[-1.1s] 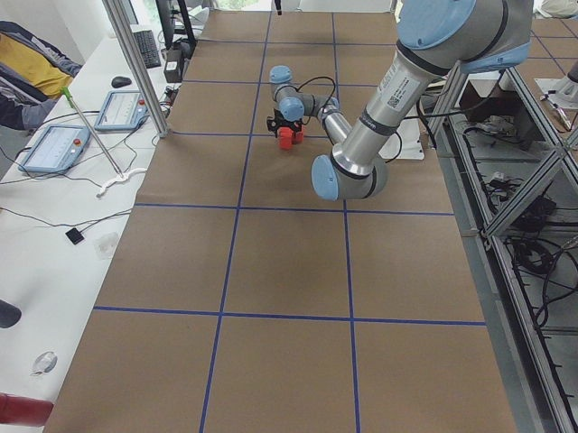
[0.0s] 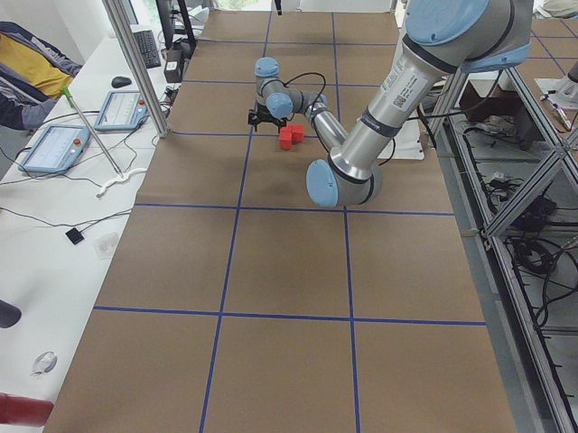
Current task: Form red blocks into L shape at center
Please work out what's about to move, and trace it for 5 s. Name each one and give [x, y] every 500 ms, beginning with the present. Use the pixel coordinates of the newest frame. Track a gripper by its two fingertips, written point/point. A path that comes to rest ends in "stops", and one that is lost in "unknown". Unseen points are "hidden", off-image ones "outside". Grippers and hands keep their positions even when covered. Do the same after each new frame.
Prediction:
robot's left gripper: [257, 131]/[278, 133] [221, 167]/[244, 166] [209, 263]/[231, 246] [224, 334]/[238, 303] [234, 339]/[245, 306] [240, 339]/[251, 307] stops

